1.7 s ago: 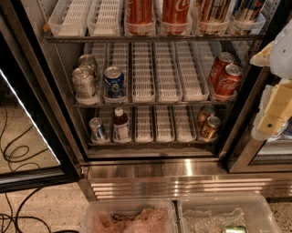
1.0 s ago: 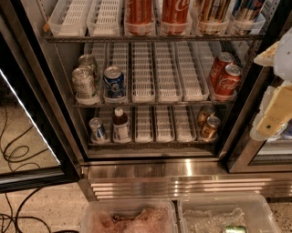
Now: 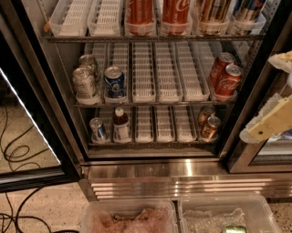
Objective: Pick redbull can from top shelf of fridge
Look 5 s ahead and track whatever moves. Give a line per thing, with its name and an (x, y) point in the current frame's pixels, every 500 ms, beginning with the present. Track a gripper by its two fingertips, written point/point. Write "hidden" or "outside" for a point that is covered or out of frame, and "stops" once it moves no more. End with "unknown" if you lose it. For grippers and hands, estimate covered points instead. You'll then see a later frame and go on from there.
robot gripper with yellow fingers: (243, 137)/(270, 60) (239, 135)/(272, 61) (224, 131)/(276, 66) (218, 121)/(276, 59) (213, 116)/(276, 58) (200, 110)/(270, 64) (199, 101)/(277, 61) (202, 95)/(286, 57) (197, 90)/(279, 55) (189, 84)/(269, 52) (186, 78)/(266, 48)

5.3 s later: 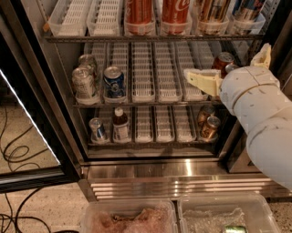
robot gripper with yellow fingers: (185, 73)/(268, 45) (187, 69)/(269, 43) (187, 63)/(270, 39) (190, 61)/(274, 39) (193, 57)/(274, 38) (194, 54)/(272, 36) (194, 49)/(271, 32) (196, 43)/(272, 29) (198, 38)/(275, 27) (206, 32)/(265, 24) (207, 30)/(266, 22)

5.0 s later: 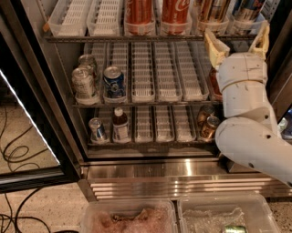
robot gripper with yellow fingers: (207, 30)/(266, 22) (208, 17)/(270, 11) (210, 13)/(272, 7) (212, 12)/(275, 7) (215, 12)/(277, 8) (220, 6)/(282, 5) (225, 0)/(286, 3) (227, 0)/(281, 1) (232, 0)/(273, 0) (236, 0)/(268, 0) (235, 0)/(266, 0)

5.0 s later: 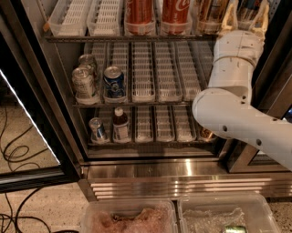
blue and silver Red Bull can: (249, 12) (247, 11) (247, 11) (249, 10) (249, 10) (249, 10) (250, 9) (251, 7) (253, 7) (254, 8) (256, 8)
robot gripper with yellow fingers: (235, 0)/(266, 0) (232, 0)/(263, 0) (233, 0)/(263, 0) (233, 0)/(266, 0) (233, 0)/(266, 0) (233, 0)/(267, 0) (234, 0)/(268, 0) (238, 0)/(271, 0) (240, 0)/(274, 0) (241, 0)/(277, 0) (243, 0)/(279, 0)

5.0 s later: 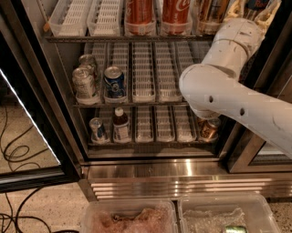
robot gripper with yellow fingers: (243, 0)/(279, 0) (246, 0)/(279, 0) (248, 0)/(279, 0) (248, 0)/(279, 0) (246, 0)/(282, 0) (244, 2)/(282, 1) (237, 6)/(275, 3) (240, 3)/(272, 1) (240, 1)/(271, 0) stops

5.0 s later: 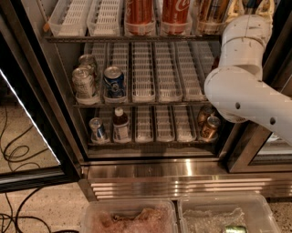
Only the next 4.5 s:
robot gripper with yellow fingers: (239, 0)/(270, 0) (234, 0)/(277, 0) (233, 0)/(280, 0) (236, 0)/(278, 0) (242, 0)/(275, 0) (238, 0)/(279, 0) (236, 0)/(281, 0) (241, 0)/(277, 0) stops

